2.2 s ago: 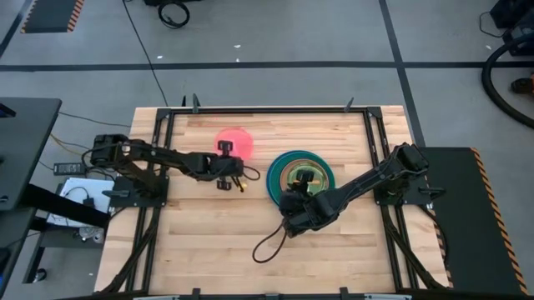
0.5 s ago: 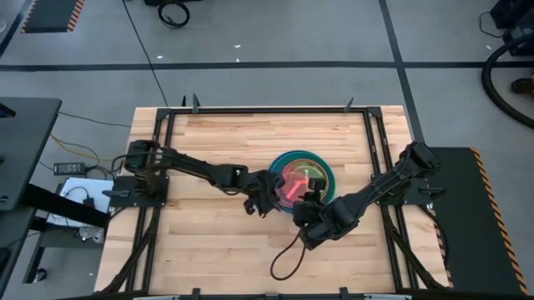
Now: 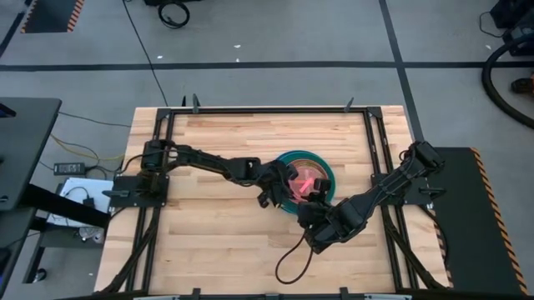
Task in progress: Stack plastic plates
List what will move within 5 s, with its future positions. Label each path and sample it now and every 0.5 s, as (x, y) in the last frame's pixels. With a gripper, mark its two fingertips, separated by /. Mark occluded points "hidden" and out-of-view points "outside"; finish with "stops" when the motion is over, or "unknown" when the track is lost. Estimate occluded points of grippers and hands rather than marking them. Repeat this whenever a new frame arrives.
robot's left gripper: (291, 195)/(291, 195) (293, 188)/(288, 196) (277, 186)/(274, 192) (260, 183)/(258, 188) (246, 178)/(245, 184) (232, 173)/(231, 179) (220, 172)/(220, 178) (216, 176)/(216, 180) (212, 183)/(212, 184) stops
robot's right gripper: (301, 202)/(302, 197) (300, 201)/(301, 196) (303, 192)/(305, 187) (298, 185)/(299, 181) (301, 174)/(302, 171) (316, 158)/(317, 155) (331, 149)/(333, 146) (336, 148)/(338, 145) stops

